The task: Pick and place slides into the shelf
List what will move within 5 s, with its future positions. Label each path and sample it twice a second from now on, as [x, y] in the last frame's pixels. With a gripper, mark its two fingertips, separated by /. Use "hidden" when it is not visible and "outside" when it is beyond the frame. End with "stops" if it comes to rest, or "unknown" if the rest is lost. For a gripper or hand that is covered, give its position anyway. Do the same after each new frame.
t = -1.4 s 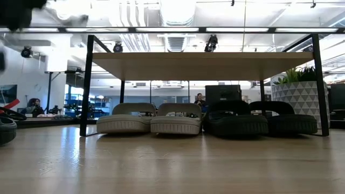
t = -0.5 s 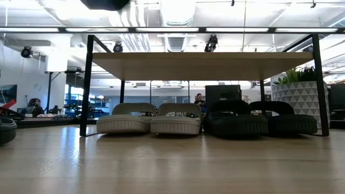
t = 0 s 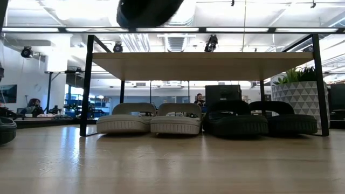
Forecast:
dark slide sandal: [149, 8] [151, 17] [154, 26] [152, 21] [150, 27] [150, 32] [153, 34] [157, 36] [158, 36] stops
robot's left gripper: outside [146, 35]/[146, 35] [140, 27]/[140, 27] [132, 7]/[132, 7] [125, 19]/[125, 19] [139, 30]/[136, 23] [143, 34]/[139, 24] [139, 32]/[136, 26] [117, 36]/[114, 29] [131, 56]/[129, 51] [138, 60]/[137, 53]
robot's right gripper: outside outside outside outside [163, 5]/[163, 5] [160, 16]/[160, 16] [166, 35]/[166, 35] [166, 30]/[166, 30] [194, 30]/[194, 30] [192, 26]/[192, 26] [193, 27]/[193, 27]

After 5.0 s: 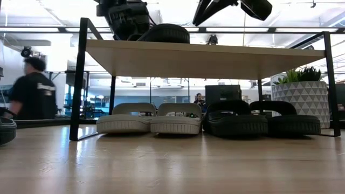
robot's left gripper: [138, 60]/[137, 53] [149, 55]/[149, 50] [124, 67]/[124, 64] [129, 77]/[129, 75] [150, 62]/[150, 58] [127, 58]/[126, 54] [120, 51]/[116, 45] [123, 62]/[120, 56] [138, 64]/[135, 58] [128, 57]/[125, 50] [136, 52]/[133, 44]
robot's right gripper: [193, 27]/[193, 27] [202, 32]/[202, 32] [210, 35]/[210, 35] [210, 35]/[210, 35] [210, 35]/[210, 35] [215, 32]/[215, 32] [214, 30]/[214, 30] [215, 29]/[215, 29] [215, 29]/[215, 29] [207, 33]/[207, 33] [193, 53]/[193, 53]

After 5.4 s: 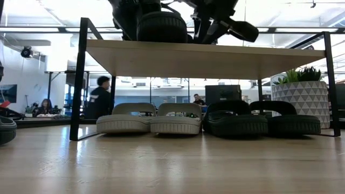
dark slide sandal: [163, 31] [167, 31] [172, 32] [172, 32] [172, 32] [172, 32] [172, 35] [171, 39] stops
robot's left gripper: [141, 52]/[139, 44] [143, 54]/[141, 46] [147, 55]/[144, 48] [130, 32]/[127, 23] [122, 19]/[114, 5] [103, 25]/[94, 15] [102, 42]/[102, 42] [104, 62]/[104, 62] [101, 15]/[101, 15] outside outside
robot's right gripper: [192, 57]/[192, 57] [192, 60]/[192, 60] [202, 61]/[202, 61] [217, 38]/[217, 38] [232, 31]/[232, 31] [238, 29]/[238, 29] [240, 26]/[241, 26] [255, 25]/[255, 25] [258, 22]/[258, 22] outside outside

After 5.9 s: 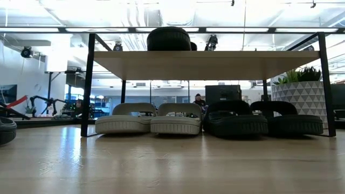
dark slide sandal: [3, 130] [35, 72] [66, 15] [146, 3] [190, 13] [222, 19] [219, 35] [216, 39] [231, 41] stops
robot's left gripper: outside outside outside outside [184, 7]/[184, 7] [212, 18]/[212, 18] [210, 39]/[210, 39] [210, 44]/[210, 46] [213, 36]/[215, 38] [202, 6]/[204, 6] outside

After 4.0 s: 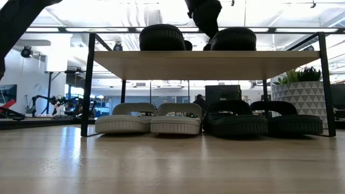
dark slide sandal: [164, 40] [164, 40] [164, 40] [164, 40] [164, 40] [164, 40] [167, 40] [172, 40] [176, 39] stops
robot's left gripper: [213, 36]/[215, 38] [202, 6]/[204, 6] outside [131, 27]/[131, 27] [138, 33]/[138, 33] [142, 45]/[142, 45] [153, 55]/[153, 55] [156, 51]/[156, 51] [152, 44]/[152, 44] outside outside
robot's right gripper: outside outside outside [259, 22]/[259, 22] [258, 46]/[258, 46] [250, 64]/[251, 64] [238, 65]/[238, 66] [248, 65]/[248, 65] [250, 55]/[250, 55] outside outside

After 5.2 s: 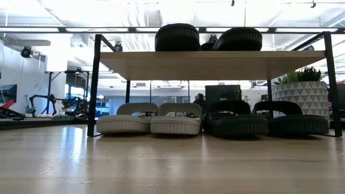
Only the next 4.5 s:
robot's left gripper: outside outside outside [86, 24]/[86, 24] [81, 55]/[81, 55] [80, 68]/[80, 68] stops
robot's right gripper: outside outside outside outside [288, 18]/[288, 18] [292, 27]/[292, 27] stops

